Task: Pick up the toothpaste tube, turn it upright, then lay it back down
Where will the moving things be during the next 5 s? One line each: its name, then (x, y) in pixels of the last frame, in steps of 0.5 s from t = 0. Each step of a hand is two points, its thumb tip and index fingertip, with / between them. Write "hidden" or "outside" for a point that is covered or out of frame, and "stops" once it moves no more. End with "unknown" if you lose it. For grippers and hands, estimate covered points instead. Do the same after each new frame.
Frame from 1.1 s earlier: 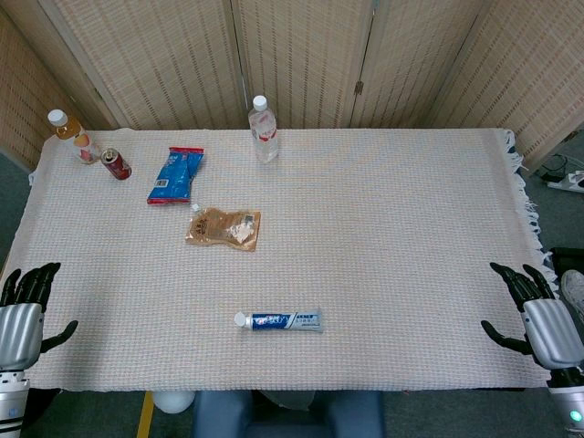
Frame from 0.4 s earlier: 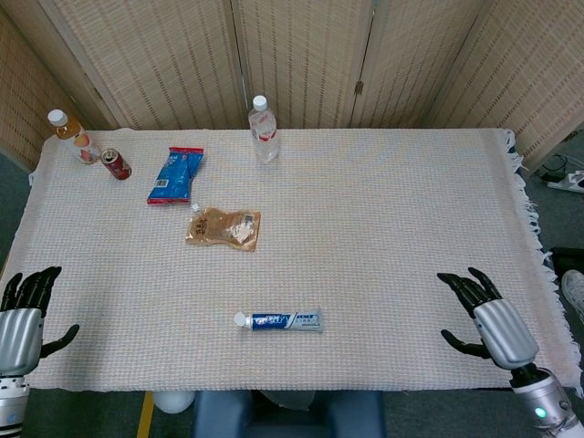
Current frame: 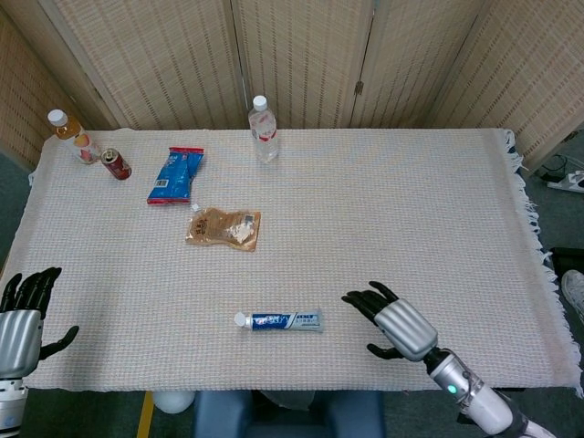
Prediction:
blue toothpaste tube: (279, 321) (278, 320) (275, 316) (274, 311) (273, 309) (271, 309) (275, 301) (284, 286) (273, 289) stops
left hand: (78, 328)/(60, 269) (76, 330)/(60, 270) (76, 330)/(61, 272) (74, 331)/(61, 273) (73, 332)/(58, 274) (78, 330)/(65, 271) (119, 319)/(120, 270) (177, 312)/(200, 283) (209, 320)/(239, 293) (203, 320)/(231, 293) (203, 319)/(227, 294)
right hand: (369, 346)/(342, 298) (304, 335)/(277, 291) (287, 323)/(261, 282) (279, 323)/(254, 287) (275, 325)/(258, 304) (271, 317)/(262, 304) (276, 307)/(267, 293) (288, 293)/(278, 279) (276, 296)/(267, 283) (276, 295)/(269, 281) (268, 293)/(261, 277)

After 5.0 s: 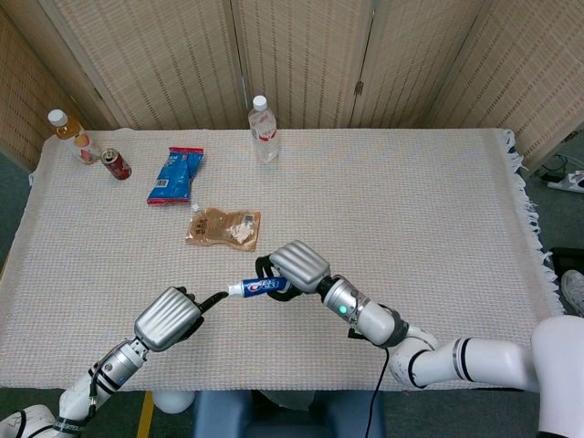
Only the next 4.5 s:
blue toothpaste tube: (272, 285) (277, 290) (254, 307) (233, 316) (230, 316) (226, 317) (232, 314) (262, 301) (279, 295) (271, 300)
left hand: (203, 319)/(227, 294) (197, 319)/(203, 257) (199, 318)/(210, 246) (215, 321)/(230, 249) (225, 323)/(239, 251) (232, 324)/(247, 252) (228, 319)/(239, 247) (205, 308)/(211, 239) (187, 301)/(187, 236) (178, 297)/(174, 234)
right hand: (268, 293)/(261, 277) (272, 297)/(269, 282) (248, 314)/(245, 297) (228, 324)/(226, 306) (226, 326)/(222, 304) (229, 328)/(222, 299) (235, 323)/(231, 291) (256, 308)/(255, 283) (281, 301)/(265, 272) (278, 303)/(253, 261)

